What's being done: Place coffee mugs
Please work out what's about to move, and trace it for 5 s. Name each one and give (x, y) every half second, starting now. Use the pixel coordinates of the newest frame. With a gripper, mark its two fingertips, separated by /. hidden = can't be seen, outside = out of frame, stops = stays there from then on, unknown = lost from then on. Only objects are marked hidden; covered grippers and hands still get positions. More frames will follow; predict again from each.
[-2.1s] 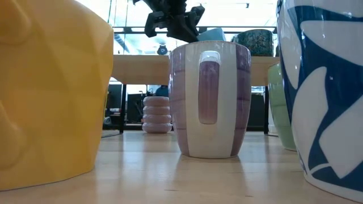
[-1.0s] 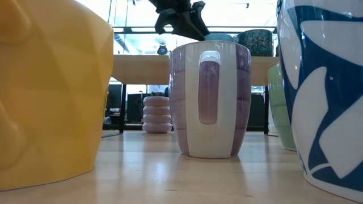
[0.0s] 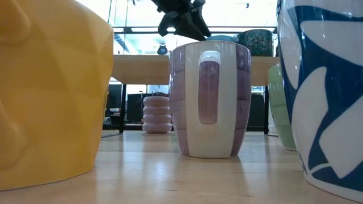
pink ribbed mug: (157, 115) (157, 115) (157, 115) (157, 115) (157, 115) (156, 115) (156, 115) (155, 115) (154, 114) (152, 110) (153, 107)
left gripper: (205, 41)/(210, 36) (188, 25)/(194, 21) (158, 59)/(164, 57) (152, 80)/(159, 78) (151, 97)/(160, 96) (151, 104)/(159, 103) (153, 105)/(158, 104) (153, 105)/(157, 104) (152, 105)/(156, 104) (150, 103)/(155, 102) (151, 99)/(156, 99)

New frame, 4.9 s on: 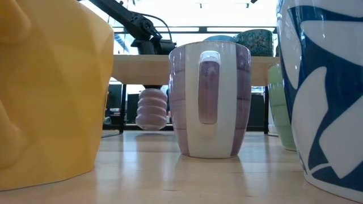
pink ribbed mug: (152, 109) (156, 100) (163, 86) (168, 65) (173, 51) (177, 49) (181, 48) stops
left gripper: (151, 101)/(155, 101) (153, 91)/(158, 91) (159, 77)/(163, 76) (165, 56)/(169, 55) (169, 42)/(174, 41) (173, 40)/(178, 39) (177, 39)/(181, 37) (179, 37)/(184, 36) (178, 37)/(184, 35) (177, 36)/(184, 35) (174, 34)/(180, 32)

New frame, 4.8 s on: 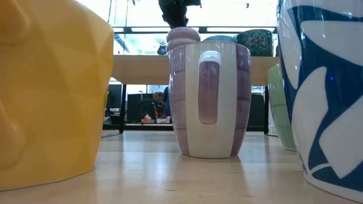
left gripper: (177, 36)/(184, 35) (169, 31)/(174, 28) (161, 25)/(164, 22) (152, 22)/(154, 19) (139, 27)/(141, 24) (135, 40)/(138, 36) (131, 47)/(133, 44) outside outside outside outside
right gripper: outside outside outside outside (192, 1)/(195, 2) (190, 1)/(192, 4) (188, 2)/(189, 5) (190, 5)/(192, 7) (187, 4)/(189, 9) (185, 5)/(188, 11) (188, 7)/(190, 13)

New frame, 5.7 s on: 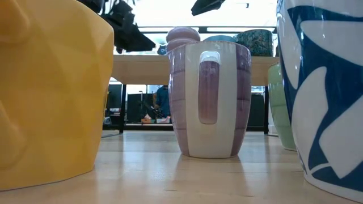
left gripper: (151, 50)/(155, 45) (162, 56)/(165, 52) (167, 59)/(170, 56) (172, 57)/(174, 54) (175, 54)/(177, 50) (175, 53)/(177, 50) (173, 54)/(175, 50) (154, 42)/(157, 36) (98, 31)/(102, 27) outside outside

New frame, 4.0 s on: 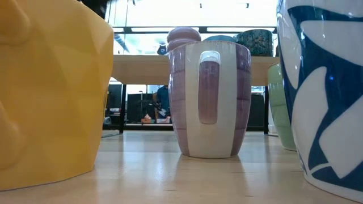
right gripper: outside outside outside (225, 1)/(227, 4) outside (240, 1)/(243, 5) stops

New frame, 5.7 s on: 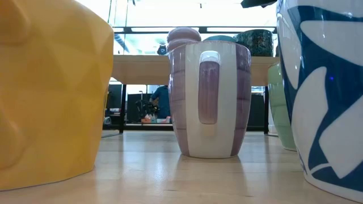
glossy teal green mug: hidden hidden hidden (113, 12) (132, 24) (143, 34) (144, 41) stops
left gripper: outside outside outside outside outside (133, 26)/(138, 22) (136, 37)/(141, 34) (133, 38)/(142, 36) (133, 31)/(144, 30) (141, 25)/(145, 24) (141, 25)/(145, 24)
right gripper: (240, 3)/(243, 8) (243, 6)/(245, 11) (245, 5)/(246, 9) (261, 1)/(263, 5) (270, 0)/(273, 3) stops

